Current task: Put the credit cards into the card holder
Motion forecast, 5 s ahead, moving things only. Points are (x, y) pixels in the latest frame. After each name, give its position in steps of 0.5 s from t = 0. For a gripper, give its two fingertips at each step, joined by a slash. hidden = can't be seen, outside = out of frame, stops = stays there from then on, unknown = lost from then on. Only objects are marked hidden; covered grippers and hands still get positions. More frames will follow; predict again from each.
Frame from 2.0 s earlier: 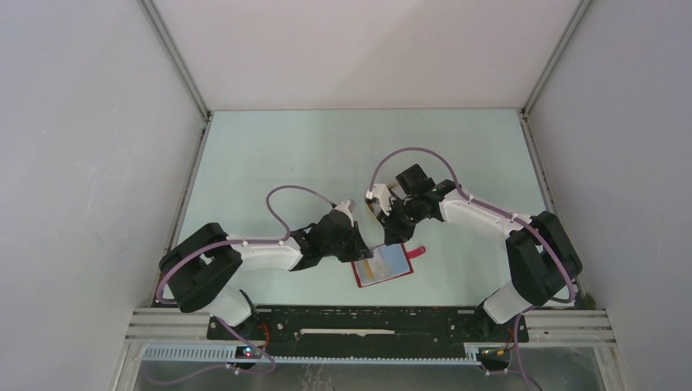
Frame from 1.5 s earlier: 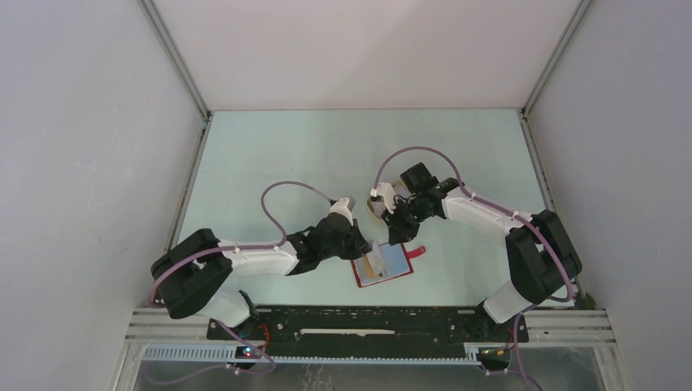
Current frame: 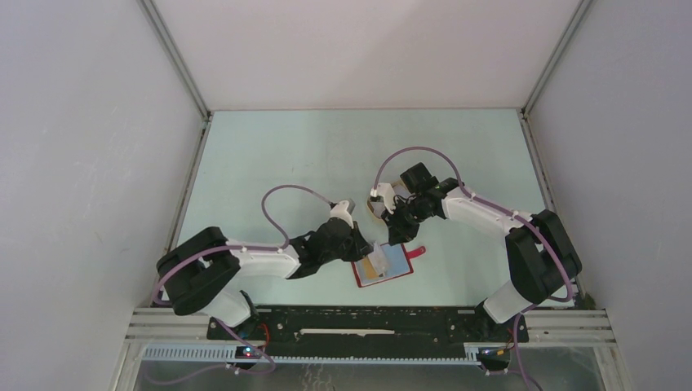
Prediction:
robot's right gripper: (390, 243)/(390, 242) (389, 243)/(390, 242) (390, 245)/(391, 244) (395, 251)/(396, 250) (397, 253)/(397, 252) (397, 253)/(397, 252) (397, 252)/(398, 251) (397, 253)/(397, 252) (396, 253)/(397, 251) (388, 258)/(388, 257) (376, 279)/(376, 279)

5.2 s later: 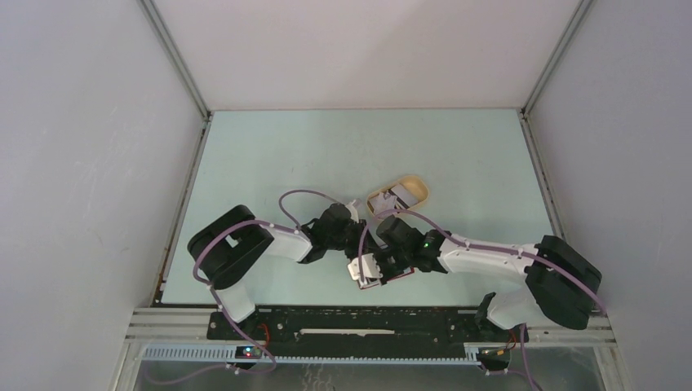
robot's left gripper: (381, 257)/(384, 256) (380, 256)/(385, 255) (378, 256)/(383, 254) (366, 239)/(382, 247) (331, 220)/(358, 237) (312, 218)/(344, 230) (313, 218)/(345, 230) (313, 218)/(345, 230) (313, 218)/(345, 230) (312, 219)/(343, 231) (321, 227)/(344, 230)
robot's right gripper: (373, 272)/(373, 272) (374, 266)/(374, 266) (389, 263)/(389, 263) (398, 258)/(397, 231) (402, 251)/(408, 241) (397, 252)/(405, 248) (397, 256)/(405, 252) (396, 258)/(404, 255) (394, 259)/(399, 257) stops

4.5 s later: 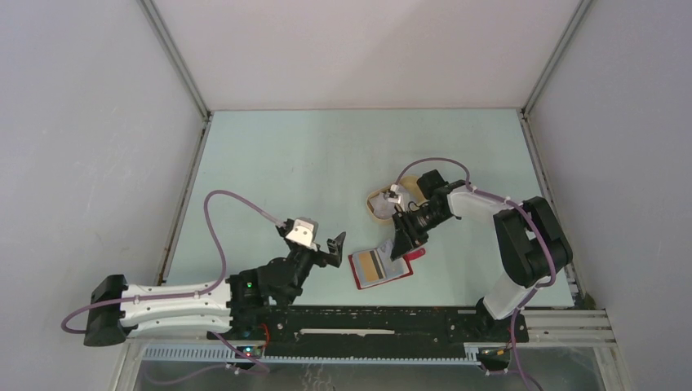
robot's left gripper: (312, 219)/(343, 231) (322, 227)/(345, 230) (349, 242)/(364, 243) (374, 243)/(388, 243) (379, 244)/(391, 243) (369, 241)/(381, 238) (371, 247)/(382, 245) (372, 247)/(383, 245) (375, 248)/(383, 246) (376, 247)/(382, 246) (366, 248)/(372, 247)

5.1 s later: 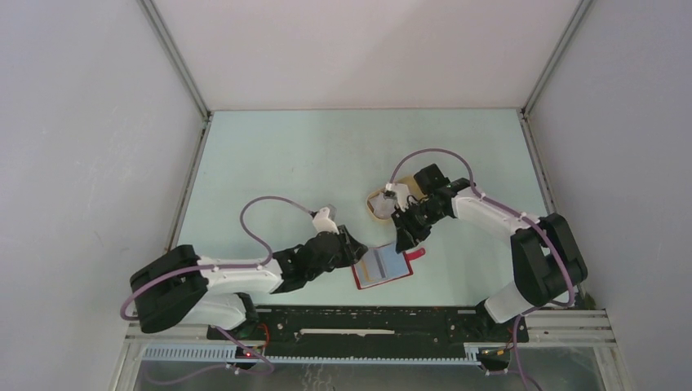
robot's left gripper: (359, 248)/(366, 247) (363, 247)/(365, 247) (367, 261)/(367, 261) (352, 242)/(356, 243) (324, 216)/(347, 223) stops
robot's right gripper: (397, 251)/(400, 247) (385, 261)/(386, 260) (394, 246)/(394, 245) (402, 219)/(409, 207) (397, 189)/(405, 186) (399, 188)/(410, 187) (397, 194)/(407, 193) (398, 195)/(409, 193) (397, 196)/(408, 194) (401, 197)/(410, 195) (407, 194)/(408, 194)

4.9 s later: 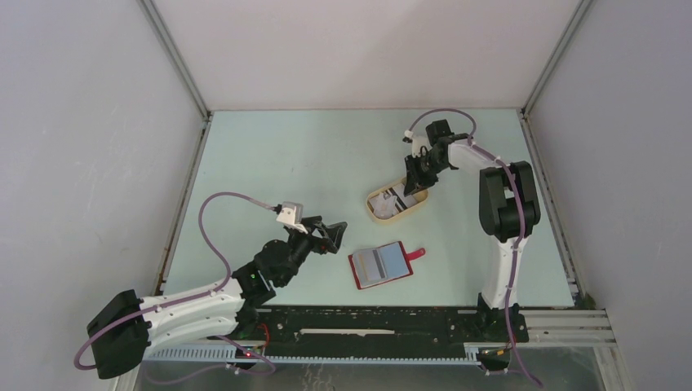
white card with black stripe: (404, 195) (404, 194) (403, 192) (405, 187) (401, 188) (397, 192) (395, 195) (391, 206) (392, 221) (395, 236) (397, 251)
robot's left gripper: (321, 216)/(344, 221) (321, 216)/(344, 221) (321, 216)/(344, 221) (321, 216)/(346, 222) (341, 206)/(362, 213) (368, 190)/(378, 191) (385, 188)/(386, 188) (384, 197)/(384, 197) (385, 209)/(385, 209) (371, 220)/(374, 224) (365, 243)/(367, 244)
robot's right gripper: (406, 194)/(408, 194) (409, 190)/(409, 190) (410, 187)/(410, 187) (412, 180)/(412, 180) (409, 182)/(409, 182) (405, 187)/(405, 187) (400, 191)/(400, 191) (396, 214)/(397, 205) (393, 219)/(393, 216) (401, 233)/(401, 233) (400, 250)/(400, 250)

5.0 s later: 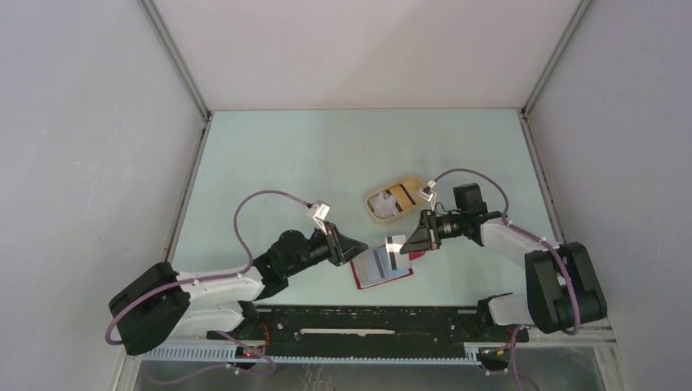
robot's left gripper: (365, 244)/(367, 245) (372, 256)/(372, 256) (369, 261)/(369, 261) stops
robot's right gripper: (400, 250)/(400, 250) (396, 247)/(396, 247) (396, 256)/(396, 256) (392, 254)/(392, 254) (392, 251)/(392, 251) (393, 253)/(393, 253) (392, 253)/(392, 253) (394, 252)/(394, 252) (392, 256)/(392, 256) stops

